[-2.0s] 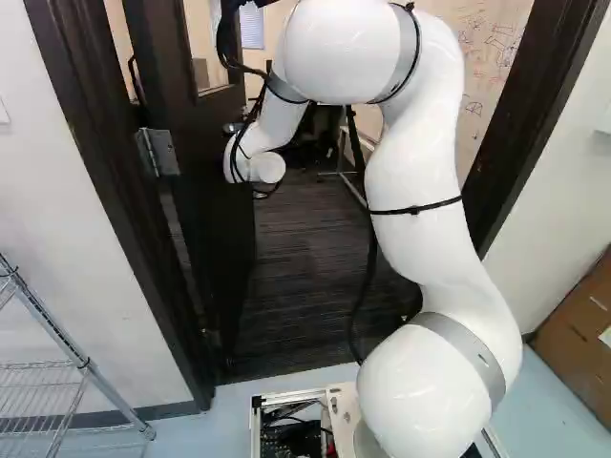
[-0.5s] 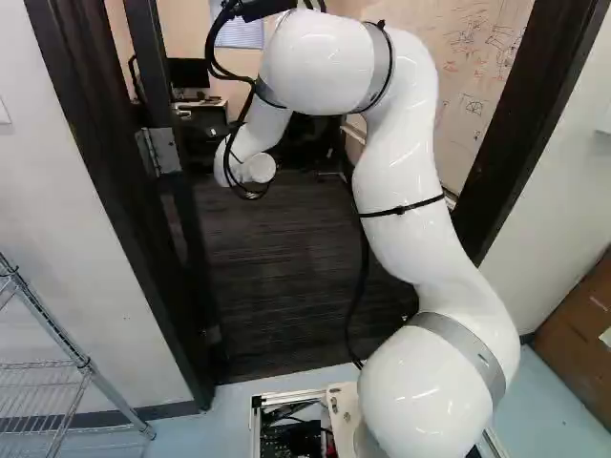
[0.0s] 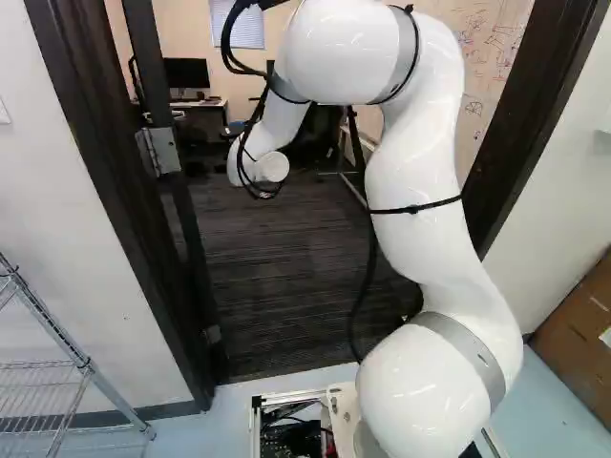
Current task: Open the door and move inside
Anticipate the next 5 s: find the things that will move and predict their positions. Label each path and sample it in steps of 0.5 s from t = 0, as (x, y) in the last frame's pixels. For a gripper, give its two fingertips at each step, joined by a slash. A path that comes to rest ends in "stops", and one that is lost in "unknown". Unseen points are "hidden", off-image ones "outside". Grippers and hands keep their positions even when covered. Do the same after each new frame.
robot's right gripper: (220, 166)/(252, 159) (232, 167)/(265, 161) (245, 169)/(278, 163) (259, 172)/(292, 166) (272, 174)/(307, 169) (285, 177)/(320, 172) (298, 181)/(333, 175) (305, 183)/(341, 177) (306, 186)/(342, 180) (309, 193)/(347, 188) (313, 202)/(354, 199)

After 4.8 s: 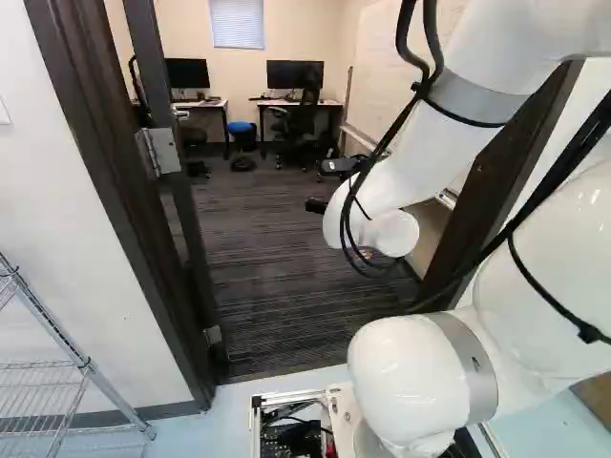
dark wooden door with window: (170, 168) (170, 168) (170, 168) (168, 171) (161, 177) (145, 190) (122, 208) (99, 231) (85, 249) (78, 262) (71, 277)

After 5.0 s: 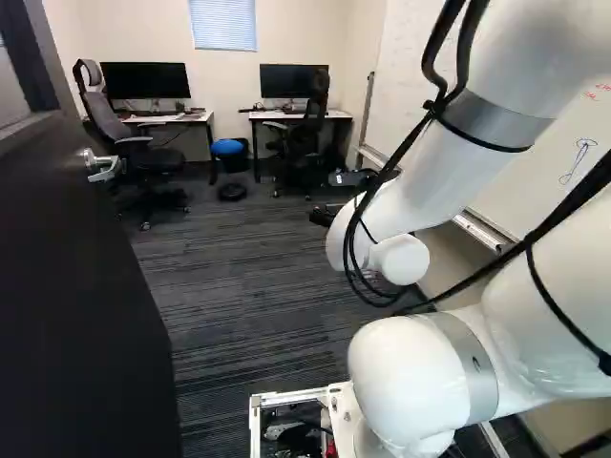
dark wooden door with window: (71, 277) (63, 296) (55, 331) (50, 369) (39, 412) (27, 440) hidden (9, 451) (8, 452) hidden hidden

